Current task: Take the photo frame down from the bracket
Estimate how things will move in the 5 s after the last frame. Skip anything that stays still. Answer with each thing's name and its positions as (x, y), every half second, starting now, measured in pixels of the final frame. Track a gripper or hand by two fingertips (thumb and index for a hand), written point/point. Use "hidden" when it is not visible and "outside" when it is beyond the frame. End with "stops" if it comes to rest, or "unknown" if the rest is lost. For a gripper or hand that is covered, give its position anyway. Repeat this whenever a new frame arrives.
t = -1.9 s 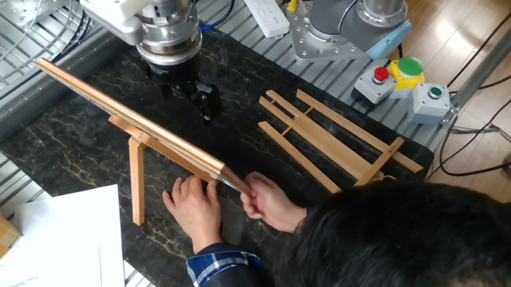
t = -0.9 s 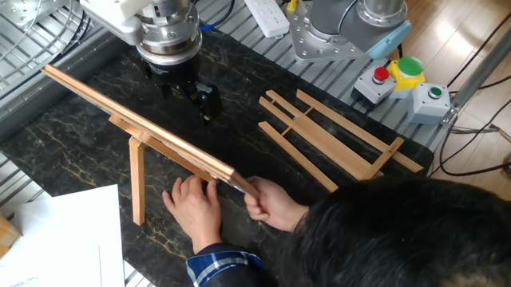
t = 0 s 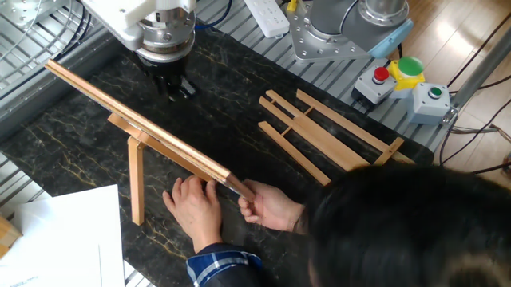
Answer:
wooden photo frame: (158, 137) (142, 134) (153, 138) (167, 139) (165, 141) (175, 106) (186, 74) (190, 63) stops
small wooden tripod easel: (157, 161) (143, 159) (152, 161) (164, 162) (162, 162) (170, 126) (179, 95) (182, 86) stops
black robot gripper: (175, 100)/(180, 89) (165, 96)/(185, 93) (163, 93)/(184, 93) (174, 67)/(192, 62) (179, 45)/(195, 33) (167, 46)/(176, 26) (175, 45)/(179, 23) (191, 38)/(171, 22) (196, 35)/(168, 22) (199, 32)/(165, 22) (202, 29)/(163, 21)
hand on the left: (211, 181)/(196, 176) (205, 180)/(185, 174) (209, 183)/(192, 177) (220, 182)/(200, 174) (220, 193)/(199, 174) (225, 156)/(204, 141) (229, 126)/(210, 113) (231, 118)/(212, 106) (248, 156)/(231, 146) (269, 204)/(254, 197) (287, 242)/(274, 237)
hand on the right: (243, 183)/(240, 199) (240, 186)/(236, 200) (248, 176)/(234, 194) (249, 174)/(233, 190) (250, 173)/(236, 187) (259, 169)/(238, 185) (260, 168)/(243, 183) (260, 167)/(245, 180) (266, 186)/(253, 189) (274, 209)/(262, 201) (301, 218)/(297, 193)

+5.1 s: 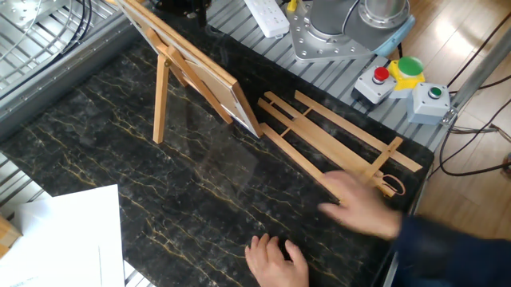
wooden photo frame: (190, 62) (190, 62) (190, 62) (190, 61) (189, 61) (189, 61) (189, 61) (189, 61) (191, 57) (188, 55) (216, 48)
folded wooden slatted easel: (334, 150) (337, 175) (308, 223) stops
black robot gripper: (203, 27)/(163, 19) (197, 25)/(153, 30) (171, 40)/(145, 62) (172, 37)/(148, 63) (168, 33)/(141, 61) (166, 24)/(142, 49) (174, 23)/(151, 48) (174, 25)/(157, 47) (170, 28)/(163, 41) (172, 23)/(164, 37) (187, 5)/(178, 14)
hand on the left: (287, 242)/(275, 238) (287, 243)/(276, 240) outside (293, 278)/(273, 284) stops
hand on the right: (320, 207)/(323, 175) (363, 229)/(354, 210) (356, 228)/(346, 226) (350, 219)/(340, 217) (351, 221)/(342, 218) (352, 219)/(343, 217) (353, 215)/(344, 216) (355, 212)/(346, 214) (359, 208)/(348, 212) (360, 205)/(350, 210) (361, 203)/(350, 210)

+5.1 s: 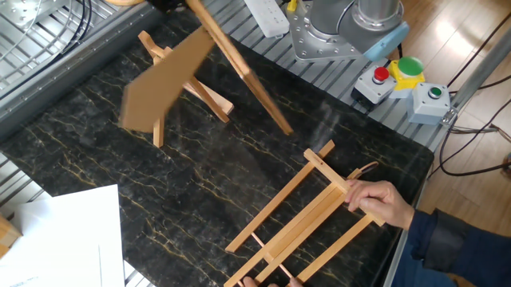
wooden photo frame: (221, 47) (259, 58) (252, 63) (244, 79) (249, 124) (248, 164) (246, 171) (244, 171) (242, 172) (245, 176) (247, 179)
folded wooden slatted easel: (307, 222) (308, 226) (313, 231) (320, 236) (321, 238) (329, 242) stops
black robot gripper: (190, 2)/(180, 10) (236, 18)/(220, 19) (235, 22)/(218, 24) (227, 38)/(210, 41) (233, 86)/(216, 89) (233, 127)/(216, 130) (232, 141)/(215, 143) (230, 148)/(213, 149) (229, 154)/(212, 154) (230, 157)/(212, 157) (230, 160)/(212, 160)
hand on the right: (361, 203)/(350, 210) (365, 192)/(354, 203) (359, 189)/(351, 185) (362, 189)/(355, 187) (362, 187)/(355, 187) (367, 189)/(360, 188) stops

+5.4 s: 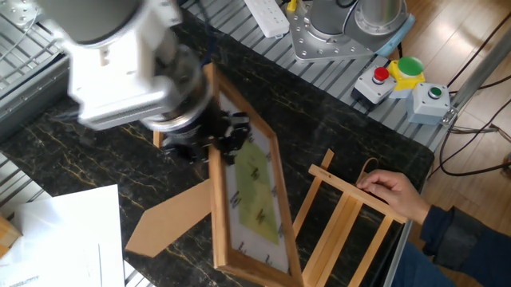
wooden photo frame: (249, 182) (237, 187) (233, 191) (230, 196) (230, 199) (224, 199) (214, 199) (209, 212) (207, 220) stops
black robot gripper: (231, 162)/(212, 162) (215, 169)/(197, 171) (206, 174)/(189, 177) (200, 181)/(183, 184) (197, 187)/(180, 189) (192, 187)/(175, 190) (184, 184)/(163, 190) (188, 172)/(148, 195) (181, 167)/(139, 190) (163, 156)/(125, 175) (147, 142)/(109, 162)

